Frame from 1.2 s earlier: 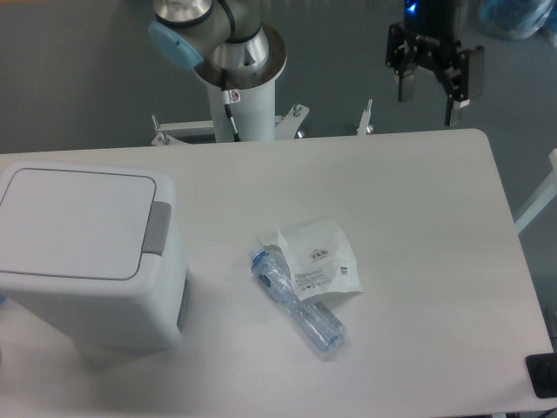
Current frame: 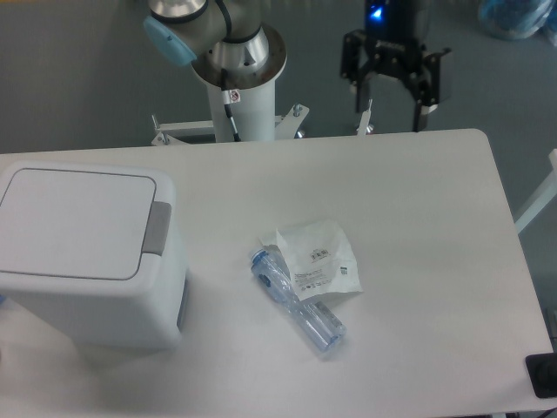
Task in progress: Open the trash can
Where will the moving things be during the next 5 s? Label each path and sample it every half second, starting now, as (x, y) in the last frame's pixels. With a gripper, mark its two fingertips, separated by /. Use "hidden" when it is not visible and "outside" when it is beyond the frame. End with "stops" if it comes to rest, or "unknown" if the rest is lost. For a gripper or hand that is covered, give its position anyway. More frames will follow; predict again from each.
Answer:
gripper: (421, 125)/(367, 109) (351, 170)/(292, 154) (292, 207)/(226, 195) (245, 233)/(176, 221) (233, 240)/(165, 227) (225, 248)/(160, 234) stops

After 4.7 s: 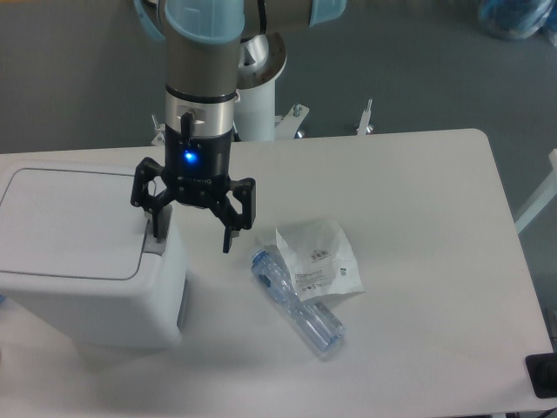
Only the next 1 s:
white trash can lid: (75, 224) (64, 215) (29, 205)

